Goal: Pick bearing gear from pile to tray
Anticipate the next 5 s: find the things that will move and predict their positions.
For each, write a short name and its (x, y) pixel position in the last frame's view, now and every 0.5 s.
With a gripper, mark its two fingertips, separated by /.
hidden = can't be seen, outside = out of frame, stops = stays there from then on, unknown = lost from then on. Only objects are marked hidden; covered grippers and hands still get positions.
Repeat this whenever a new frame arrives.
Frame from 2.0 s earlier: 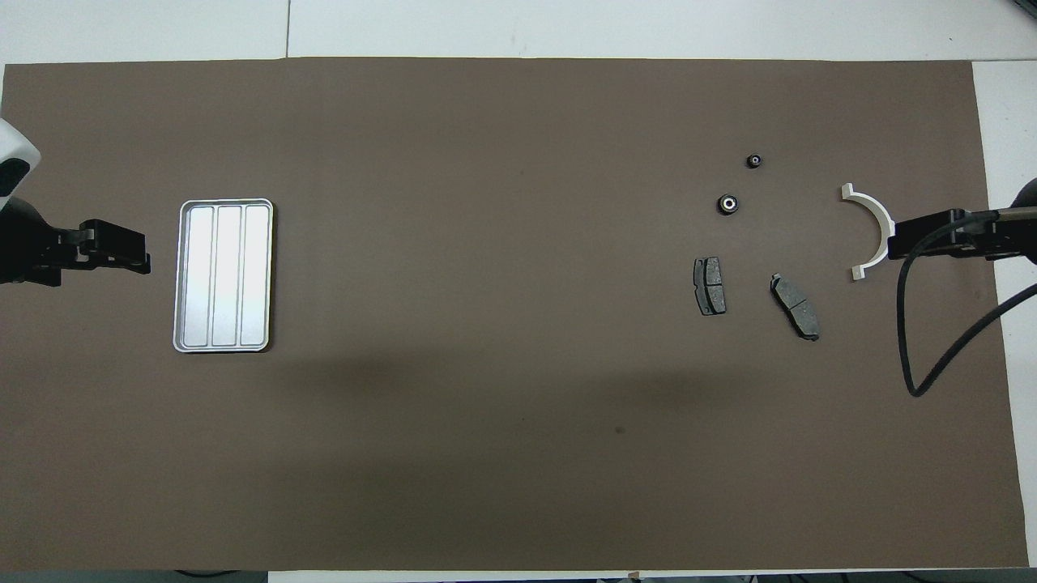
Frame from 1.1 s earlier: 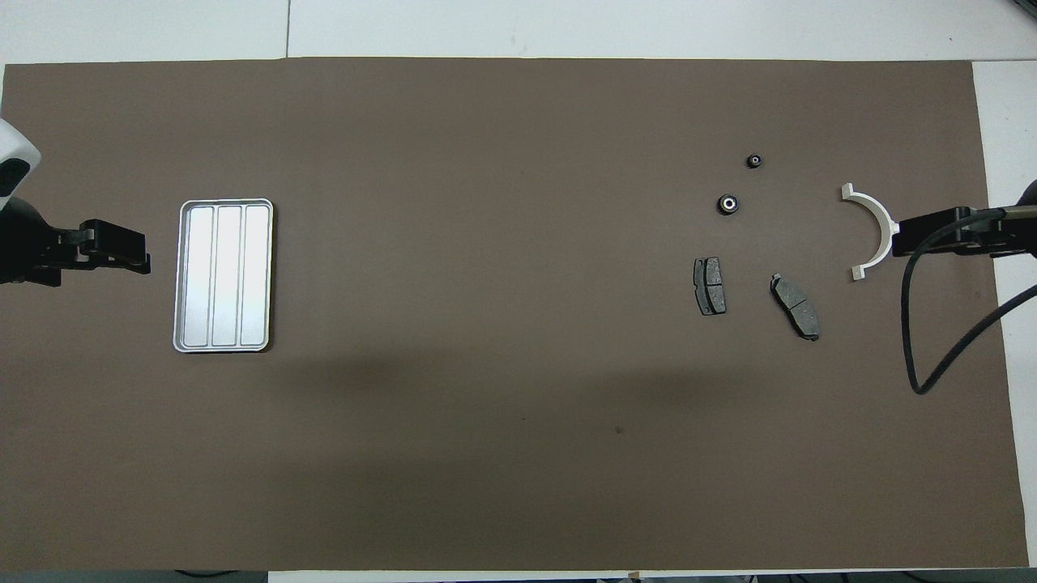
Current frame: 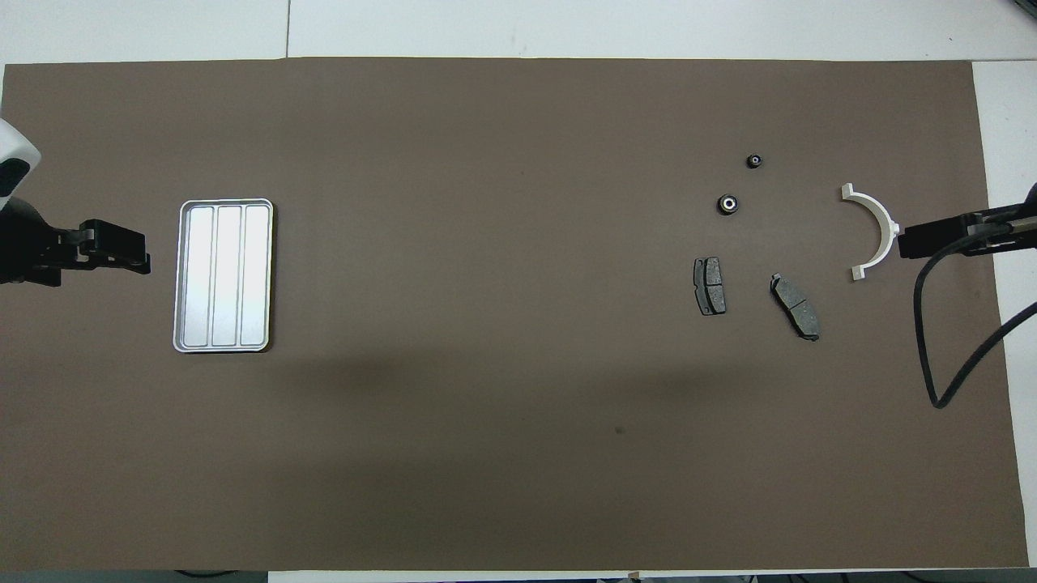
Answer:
robot's right gripper: (999, 234)/(907, 245) (979, 257)/(890, 268) (900, 231)/(823, 238) (821, 222)/(755, 221) (784, 229)/(730, 224) (772, 226)/(720, 221) (763, 213)/(712, 208) (754, 211)/(706, 207) (753, 203)/(710, 199) stops

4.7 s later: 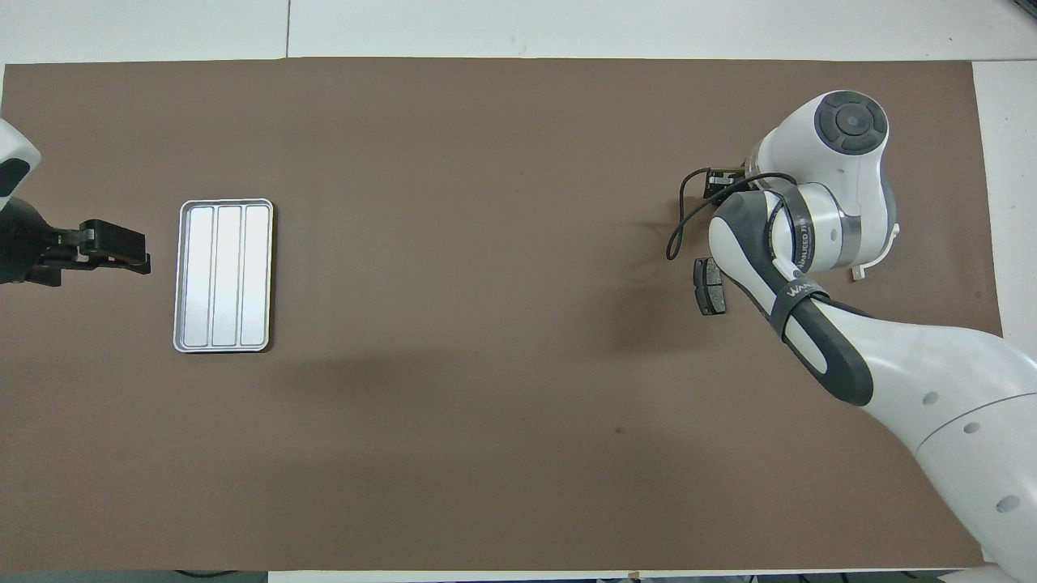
robot's right gripper: (751, 200)/(715, 196) (743, 200)/(714, 196) (736, 200)/(716, 197) (736, 200)/(717, 198) (742, 195)/(720, 192) (651, 216)/(630, 207) (550, 260)/(530, 247) (477, 298)/(458, 285) (475, 298)/(458, 285) (480, 304)/(463, 292) (478, 313)/(461, 302)

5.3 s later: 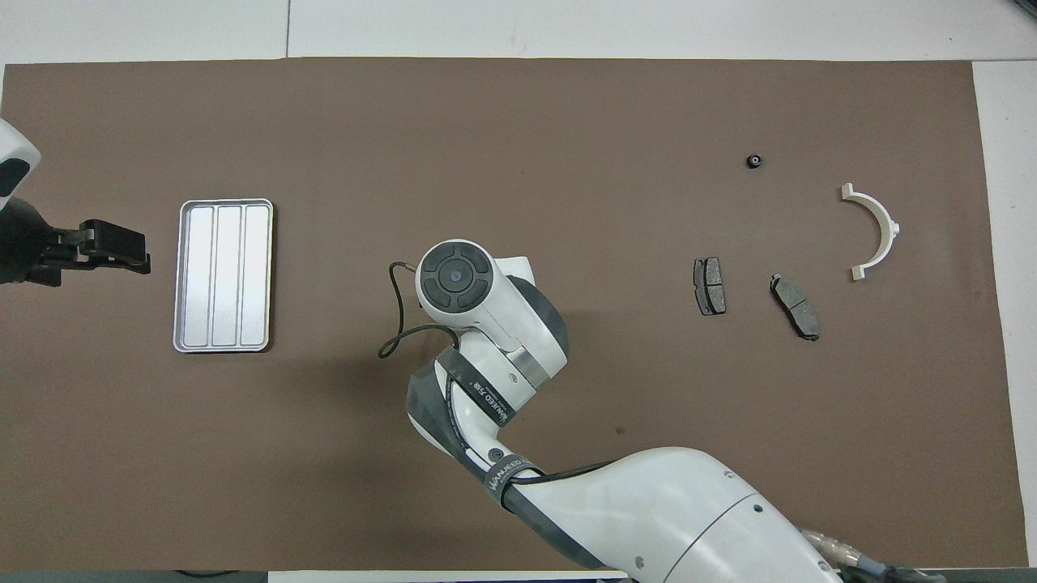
larger black bearing gear: hidden hidden (465, 314) (465, 314) (465, 314) (465, 314) (465, 314) hidden hidden (242, 294) (207, 303)
robot's left gripper: (139, 262)/(54, 275) (145, 263)/(60, 277) (287, 257)/(214, 284) (417, 250)/(362, 280) (477, 284)/(428, 311) (477, 286)/(437, 309) (476, 291)/(439, 312) (471, 301)/(452, 311) (412, 285)/(393, 295) (222, 282)/(199, 287) (219, 296)/(197, 299)
robot's right gripper: (479, 313)/(461, 302) (508, 297)/(460, 266) (600, 224)/(539, 203) (722, 184)/(657, 179) (782, 174)/(721, 174) (803, 172)/(745, 175) (792, 168)/(737, 171) (787, 169)/(733, 171) (789, 163)/(734, 161) (780, 162)/(732, 160) (775, 160)/(736, 157)

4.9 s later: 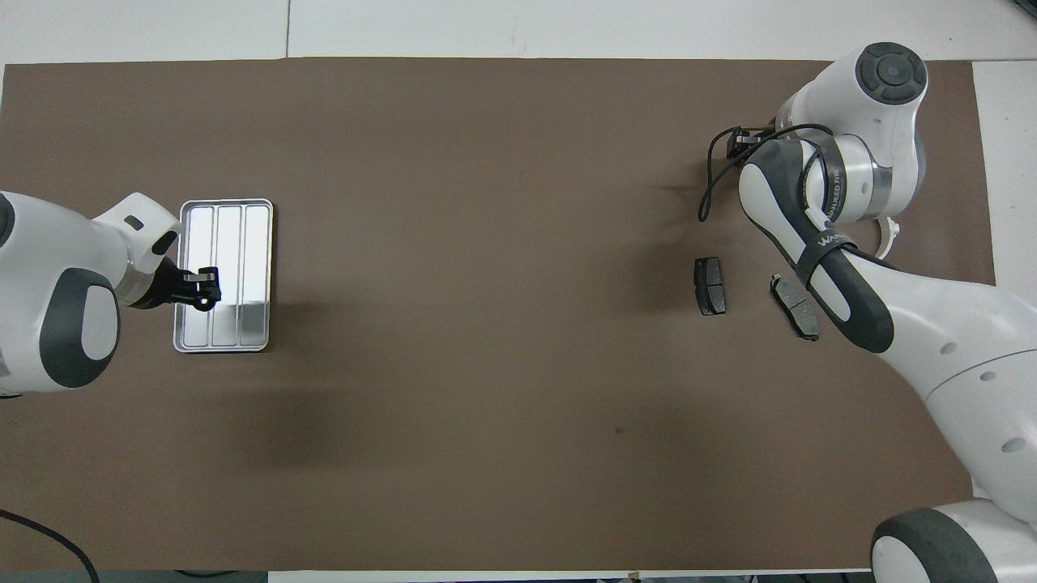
larger black bearing gear: (204, 301) (215, 311) stops
robot's left gripper: (211, 291)/(189, 294) (223, 302)/(202, 305) (226, 305)/(206, 308) (228, 307)/(207, 310) (229, 307)/(206, 311) (236, 293)/(179, 302) (229, 275)/(170, 287) stops
robot's right gripper: (776, 160)/(736, 157) (772, 158)/(738, 156) (763, 156)/(746, 155) (762, 156)/(748, 155) (757, 167)/(743, 165) (646, 191)/(630, 184) (533, 245)/(519, 234) (458, 291)/(447, 279) (458, 297)/(449, 286) (470, 301)/(461, 290) (472, 302)/(463, 291)

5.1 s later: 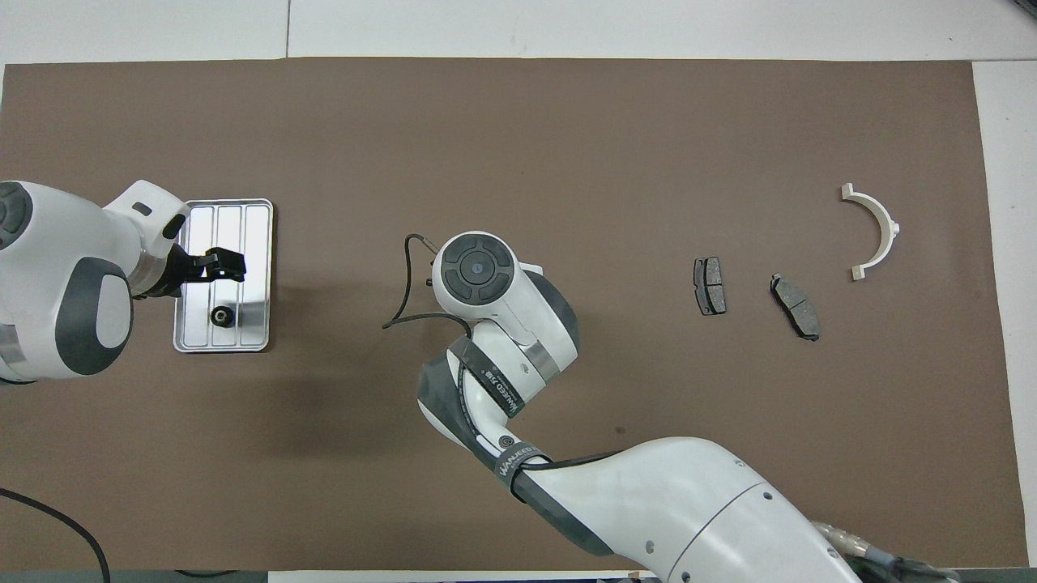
smaller black bearing gear: hidden hidden hidden (462, 303) (462, 303) hidden hidden (312, 269) (235, 260) (226, 257) (227, 256)
robot's left gripper: (234, 272)/(176, 287) (283, 259)/(226, 280) (350, 267)/(304, 288) (448, 268)/(415, 286) (464, 285)/(436, 299) (470, 292)/(444, 306) (460, 294)/(448, 301) (306, 261)/(292, 267) (228, 255)/(214, 259) stops
robot's right gripper: (472, 302)/(463, 291) (491, 311)/(456, 272) (529, 262)/(484, 219) (642, 197)/(577, 171) (781, 141)/(707, 147) (895, 137)/(814, 158) (951, 130)/(863, 158) (967, 133)/(877, 161) (980, 148)/(888, 176) (953, 198)/(867, 221) (973, 209)/(883, 228)

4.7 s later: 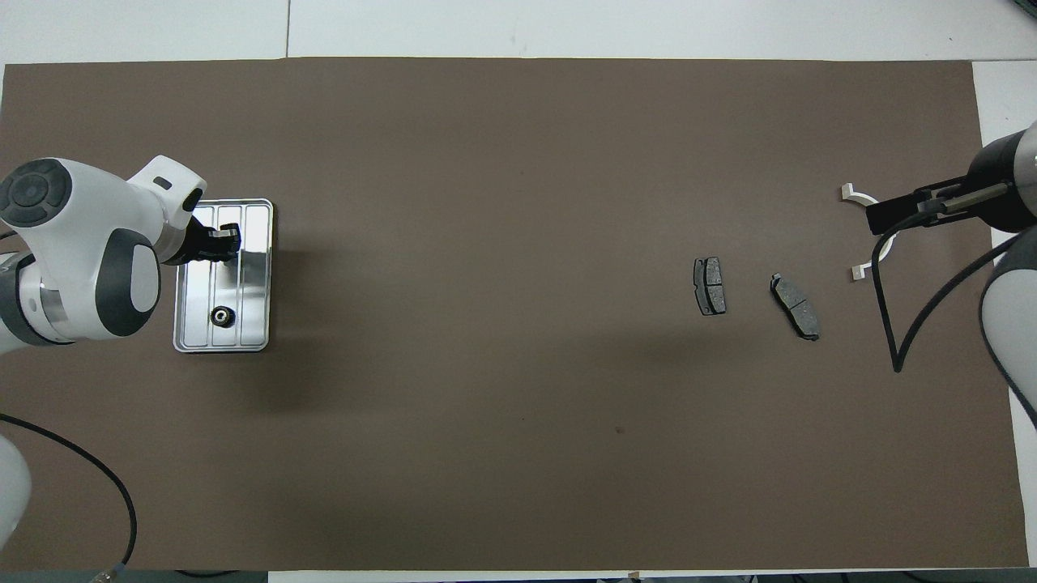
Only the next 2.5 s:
robot's left gripper: (227, 249)/(213, 252) (229, 250)/(215, 253) (210, 235)/(154, 248) (135, 260)/(55, 279) (133, 276)/(51, 293) (137, 274)/(55, 291)
robot's right gripper: (964, 196)/(874, 218) (960, 226)/(872, 235) (957, 228)/(869, 237) (963, 229)/(875, 237) stops

